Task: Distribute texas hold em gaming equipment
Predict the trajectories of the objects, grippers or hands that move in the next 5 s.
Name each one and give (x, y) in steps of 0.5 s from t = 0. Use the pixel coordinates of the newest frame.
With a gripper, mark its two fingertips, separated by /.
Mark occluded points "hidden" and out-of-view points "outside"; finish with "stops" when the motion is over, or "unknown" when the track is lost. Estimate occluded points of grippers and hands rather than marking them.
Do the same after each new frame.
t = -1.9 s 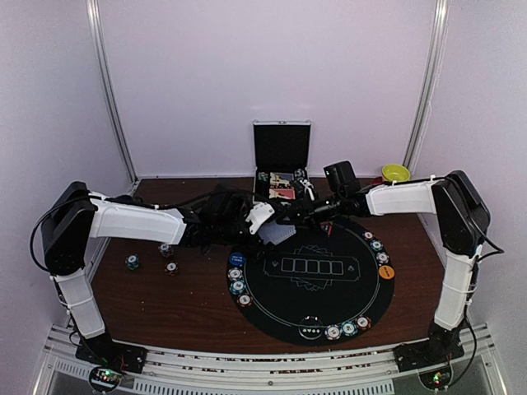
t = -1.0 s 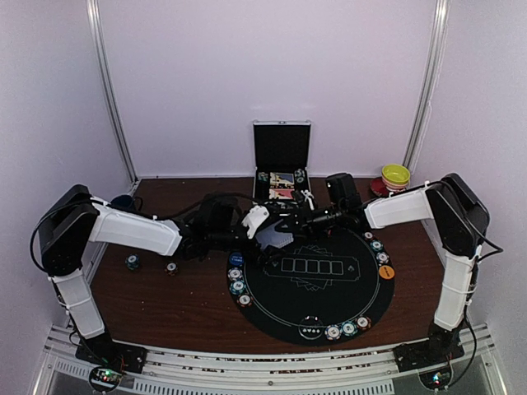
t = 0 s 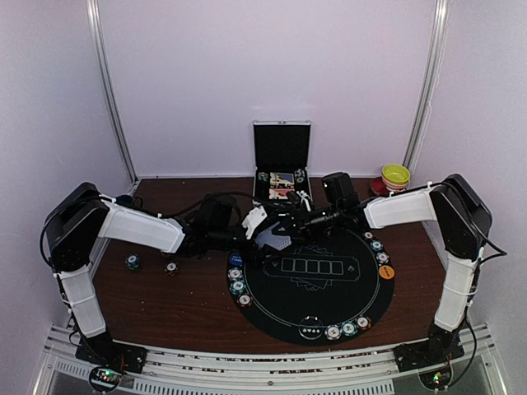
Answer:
deck of blue-backed cards: (272, 238) (272, 238) (273, 241) (274, 244) (272, 250) (269, 253) (267, 253) stops
blue-backed playing card: (272, 236) (272, 236) (273, 239) (274, 242) (272, 248) (269, 251) (267, 250) (266, 249) (267, 249) (267, 249) (272, 244)
left gripper: (268, 228)/(273, 251) (268, 228)/(273, 251) (270, 231)/(273, 254) (271, 235)/(273, 258) (269, 241)/(271, 263) (266, 245)/(267, 266) (263, 245)/(264, 266) stops
right gripper: (272, 231)/(269, 219) (271, 230)/(268, 219) (270, 233)/(267, 222) (269, 237)/(266, 225) (267, 244)/(263, 232) (265, 249)/(261, 238) (265, 249)/(262, 239) (267, 246)/(264, 239) (269, 244)/(268, 240) (271, 243)/(270, 240) (278, 235)/(277, 233)

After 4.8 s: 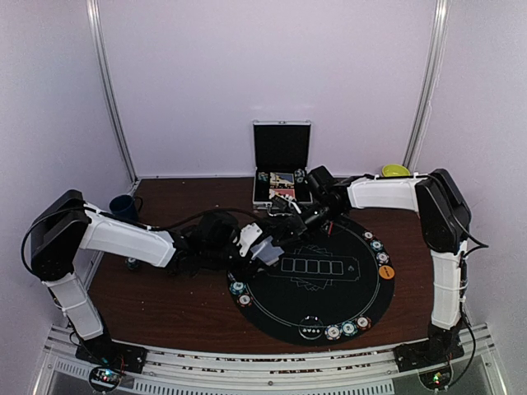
deck of blue-backed cards: (263, 253) (264, 252) (256, 246) (240, 243) (230, 246) (233, 249) stops
blue-backed playing card: (268, 249) (281, 232) (282, 217) (269, 219) (255, 230) (256, 237) (256, 243) (255, 244) (254, 245) (251, 245) (246, 245)
blue-backed playing card: hidden (264, 250) (256, 245) (240, 242) (230, 245) (233, 248) stops
left gripper: (260, 245)/(260, 266) (261, 244)/(261, 265) (254, 238)/(253, 259) (239, 235)/(238, 256) (230, 238)/(229, 259) (231, 241)/(230, 262) stops
right gripper: (272, 243)/(271, 240) (290, 221)/(290, 219) (291, 208)/(291, 207) (278, 212)/(278, 211) (263, 224)/(263, 222) (263, 232)/(263, 230) (263, 238)/(263, 236) (262, 240)/(262, 238) (260, 243)/(261, 238) (255, 246)/(256, 233) (253, 240)/(255, 226)

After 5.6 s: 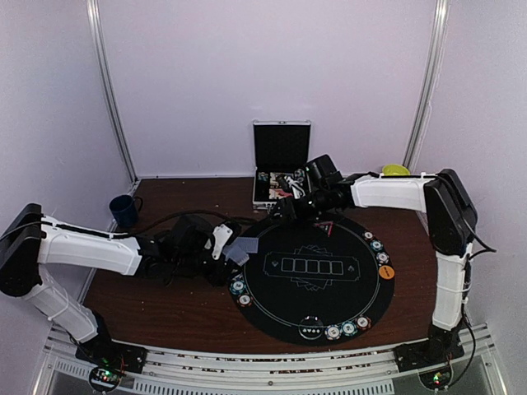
deck of blue-backed cards: (235, 253) (241, 260) (248, 266) (254, 272) (253, 272) (253, 272) (253, 272) (253, 271) (253, 270) (251, 265) (250, 263)
blue-backed playing card: (235, 253) (242, 259) (249, 265) (255, 270) (255, 269) (256, 269) (260, 267) (273, 259) (320, 251) (351, 258) (373, 269)
left gripper: (232, 245)/(231, 267) (238, 251)/(238, 272) (244, 257)/(245, 278) (249, 263)/(250, 283) (249, 263)/(250, 284) (249, 263)/(249, 284) (249, 263)/(249, 284) (249, 263)/(249, 284) (249, 261)/(249, 283) (247, 256)/(247, 278) (246, 255)/(246, 277)
right gripper: (269, 220)/(269, 208) (263, 236)/(262, 223) (258, 252)/(255, 239) (253, 265)/(250, 251) (256, 266)/(252, 254) (259, 267)/(255, 257) (264, 263)/(263, 261) (279, 253)/(278, 250) (326, 247)/(326, 244) (356, 254)/(356, 251) (378, 262)/(377, 260)

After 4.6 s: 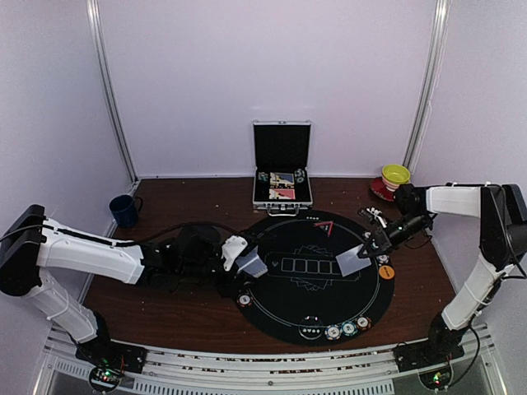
blue-backed playing card: (353, 260) (376, 270) (381, 280) (382, 284) (382, 286) (382, 286) (380, 287) stops
right gripper: (358, 256)/(358, 253) (381, 263)/(380, 261) (385, 275)/(384, 272) (392, 283)/(391, 280) (395, 287)/(394, 285) (395, 290)/(394, 286) (394, 295)/(391, 283) (392, 297)/(387, 280) (392, 275)/(385, 260) (336, 248)/(327, 238) (283, 242)/(275, 232)

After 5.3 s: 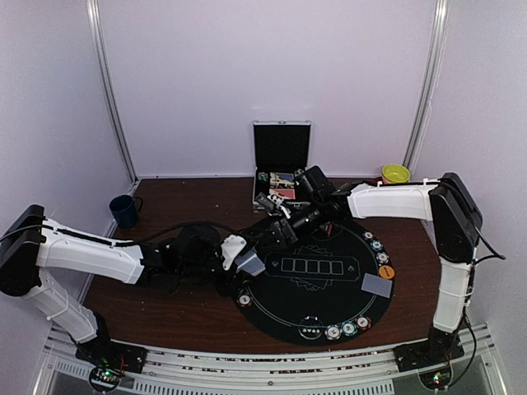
blue-backed playing card: (249, 262) (249, 262) (249, 265) (251, 266) (253, 266) (261, 262) (272, 257) (285, 255) (285, 298) (287, 315) (283, 321)
right gripper: (259, 249)/(253, 239) (248, 259)/(245, 247) (247, 266)/(244, 253) (252, 267)/(249, 257) (258, 262)/(256, 258) (269, 254)/(268, 252) (281, 249)/(280, 247) (294, 246)/(292, 245) (292, 287)/(290, 286) (292, 304)/(290, 304) (289, 311)/(286, 310)

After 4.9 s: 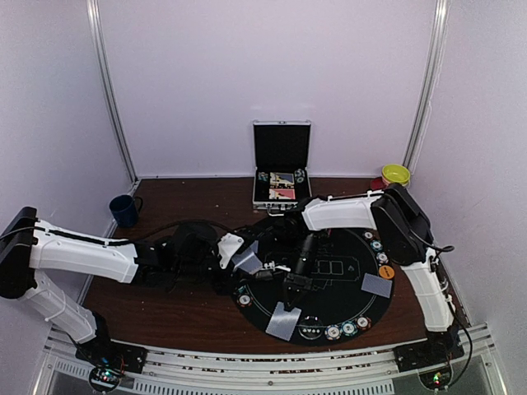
blue-backed playing card: (246, 260) (246, 260) (247, 260) (248, 259) (249, 260) (249, 261) (250, 262) (251, 262) (254, 262) (257, 261) (259, 261)
right gripper: (289, 310)/(287, 309) (288, 312)/(285, 311) (283, 289)/(276, 284) (276, 264)/(267, 254) (265, 256)/(258, 244) (257, 260)/(252, 247) (250, 264)/(246, 251) (249, 263)/(246, 253) (255, 261)/(253, 257) (260, 259)/(259, 256) (263, 257)/(262, 254)

